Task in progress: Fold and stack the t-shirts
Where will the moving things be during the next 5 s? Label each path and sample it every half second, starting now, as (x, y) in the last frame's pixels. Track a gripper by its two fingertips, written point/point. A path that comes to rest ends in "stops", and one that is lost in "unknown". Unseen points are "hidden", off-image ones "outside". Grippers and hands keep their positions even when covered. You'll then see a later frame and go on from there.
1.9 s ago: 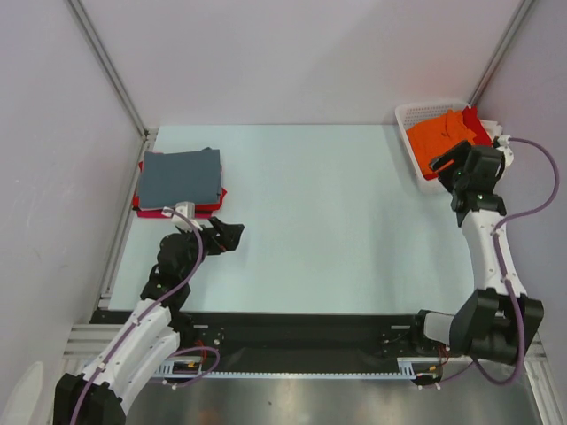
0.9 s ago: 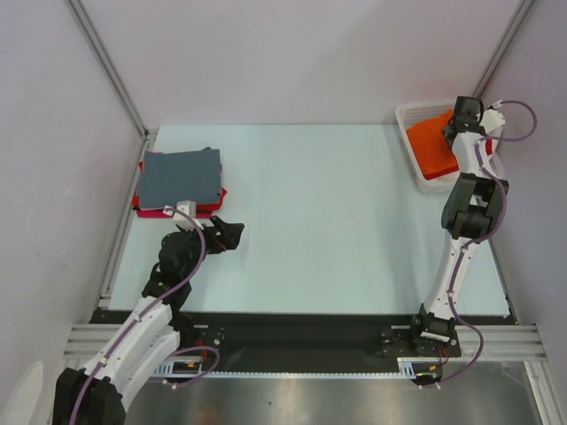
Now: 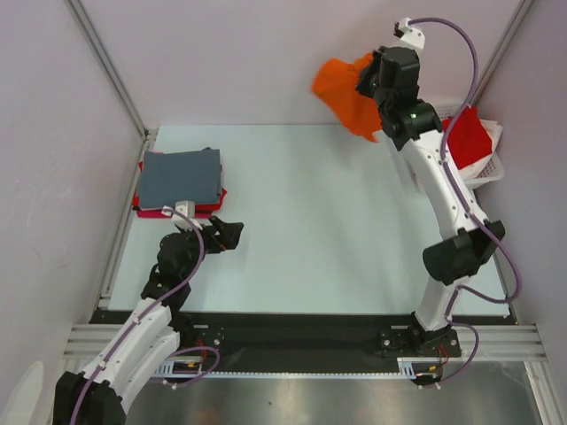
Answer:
orange t-shirt: (349, 95) (314, 233) (309, 276) (307, 277) (308, 277) (310, 273) (300, 191) (261, 251) (270, 251) (271, 249) (275, 239)
robot's left gripper: (218, 226)/(241, 223) (216, 226)/(239, 223) (222, 240)/(245, 235) (237, 274)/(257, 270) (247, 289)/(260, 286) (256, 275)/(256, 275) (230, 195)/(230, 195) (224, 204)/(224, 204) (216, 209)/(216, 209) (214, 210)/(214, 210) (197, 194)/(197, 194)
robot's right gripper: (366, 72)/(366, 72) (340, 156)/(363, 164) (327, 227)/(345, 226) (306, 256)/(321, 251) (311, 252)/(327, 247) (328, 236)/(328, 236) (365, 180)/(365, 180) (357, 224)/(375, 227) (326, 269)/(345, 265) (333, 274)/(333, 274) (338, 228)/(338, 228)

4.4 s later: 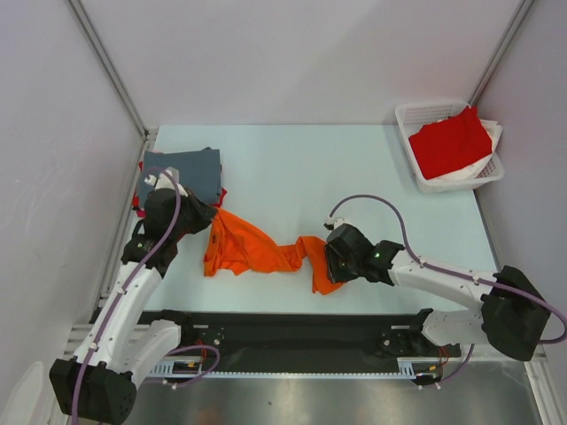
orange t-shirt: (270, 251) (274, 241) (286, 250) (297, 247) (298, 232) stops
robot's left gripper: (214, 210)/(214, 210) (201, 196)/(201, 196) (192, 214)/(192, 214) (220, 205)/(221, 204) (204, 203)/(227, 189) (205, 241)/(225, 226) (218, 270)/(233, 259) (230, 266)/(235, 262) (230, 243)/(230, 243) (225, 234)/(225, 234) (226, 235)/(226, 235)
robot's right gripper: (329, 276)/(336, 274) (333, 233)/(333, 233) (372, 247)/(372, 247) (388, 202)/(399, 209) (376, 202)/(389, 208) (362, 222)/(374, 226) (359, 218)/(370, 223) (359, 219)/(370, 223) (357, 222)/(369, 227) (353, 216)/(364, 220) (353, 221)/(364, 224)

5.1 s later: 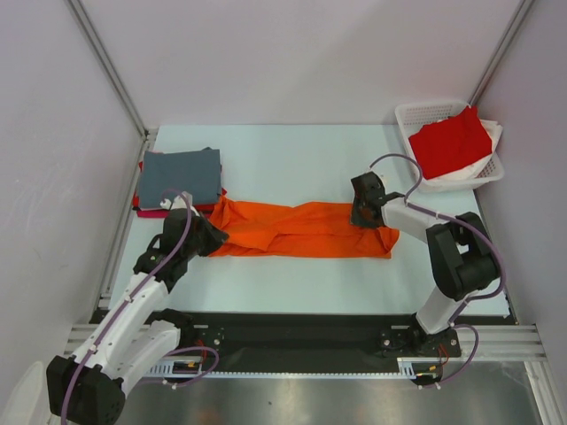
orange t-shirt: (301, 229) (301, 229) (297, 220) (277, 184) (257, 203) (302, 257) (303, 137) (316, 114) (312, 165) (311, 193) (312, 199)
robot's left gripper: (226, 235)/(226, 235) (225, 234)/(225, 234) (213, 177)/(213, 177) (183, 112)/(183, 112) (64, 144)/(64, 144) (179, 119)/(179, 119) (203, 38)/(203, 38) (220, 73)/(220, 73) (222, 185)/(222, 185) (221, 238)/(221, 238) (225, 231)/(225, 231)
robot's right gripper: (355, 222)/(363, 223) (372, 218)/(372, 218) (398, 187)/(398, 187) (419, 140)/(419, 140) (491, 163)/(491, 163) (445, 157)/(445, 157) (433, 85)/(433, 85) (413, 115)/(413, 115) (402, 205)/(402, 205) (401, 250)/(401, 250) (402, 254)/(402, 254)

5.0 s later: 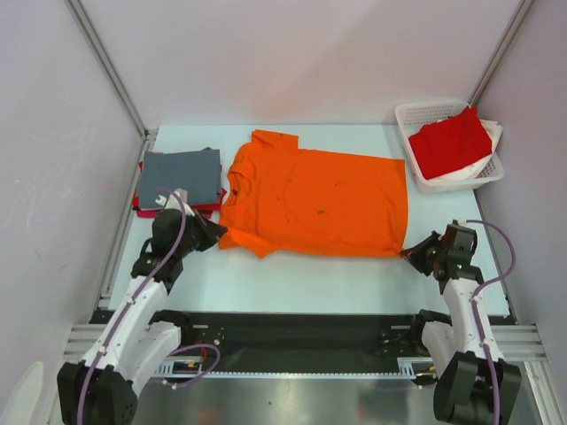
orange t-shirt: (312, 198) (314, 190) (314, 188) (314, 187) (315, 187) (315, 187) (315, 187) (315, 187) (315, 187) (315, 187) (326, 190)
robot's left gripper: (225, 228)/(225, 228) (229, 197)/(229, 197) (235, 177)/(235, 177) (252, 157)/(252, 157) (244, 161)/(267, 155) (228, 196)/(251, 187) (233, 216)/(250, 203) (233, 213)/(249, 199) (234, 216)/(250, 201) stops
robot's right gripper: (403, 253)/(403, 253) (406, 225)/(406, 225) (406, 215)/(406, 215) (402, 212)/(402, 212) (401, 204)/(411, 216) (391, 226)/(399, 236) (389, 229)/(393, 238) (415, 228)/(417, 235) (413, 225)/(418, 236) (394, 229)/(399, 239) (417, 236)/(417, 236)

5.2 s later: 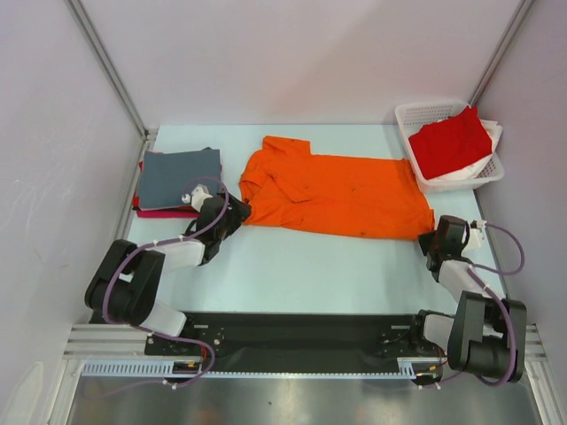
orange t-shirt: (331, 192) (331, 193) (332, 193) (329, 193) (322, 212) (319, 224) (319, 223) (322, 204) (319, 215) (315, 230) (315, 234)
robot's left gripper: (234, 221)/(249, 206) (242, 227)/(254, 214) (245, 215)/(245, 215) (230, 188)/(230, 188) (222, 256)/(224, 252) (216, 265)/(228, 251) (230, 254)/(230, 254) (223, 183)/(223, 183) (218, 253)/(218, 253) (218, 265)/(218, 265) (212, 269)/(218, 263)
robot's right gripper: (424, 237)/(424, 237) (422, 240)/(422, 240) (423, 237)/(423, 237) (437, 203)/(437, 203) (418, 265)/(418, 265) (417, 271)/(417, 271) (416, 270)/(416, 270) (436, 208)/(436, 208) (421, 257)/(421, 257) (416, 271)/(416, 272) (415, 267)/(420, 281)

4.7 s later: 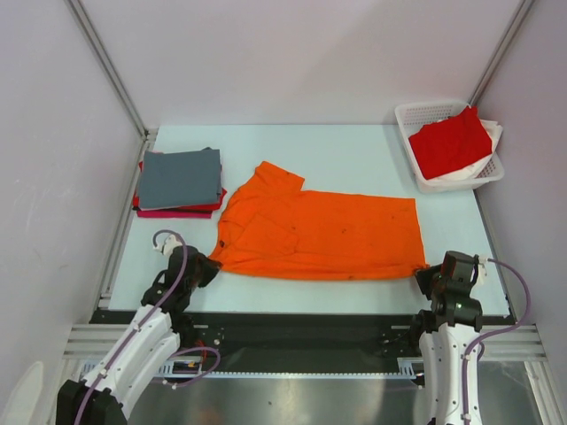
robot's left gripper: (217, 264)/(217, 264) (205, 265)/(219, 253) (206, 206)/(231, 193) (237, 156)/(261, 147) (256, 156)/(276, 150) (262, 164)/(270, 161) (269, 164)/(269, 164) (253, 163)/(253, 163) (243, 159)/(243, 159) (247, 157)/(247, 157) (248, 156)/(248, 156)
robot's right gripper: (416, 272)/(416, 272) (419, 259)/(425, 272) (421, 212)/(431, 222) (408, 196)/(420, 202) (404, 191)/(414, 197) (404, 191)/(414, 197) (404, 193)/(414, 198) (396, 189)/(407, 194) (393, 181)/(404, 185) (394, 183)/(406, 187) (395, 191)/(406, 195)

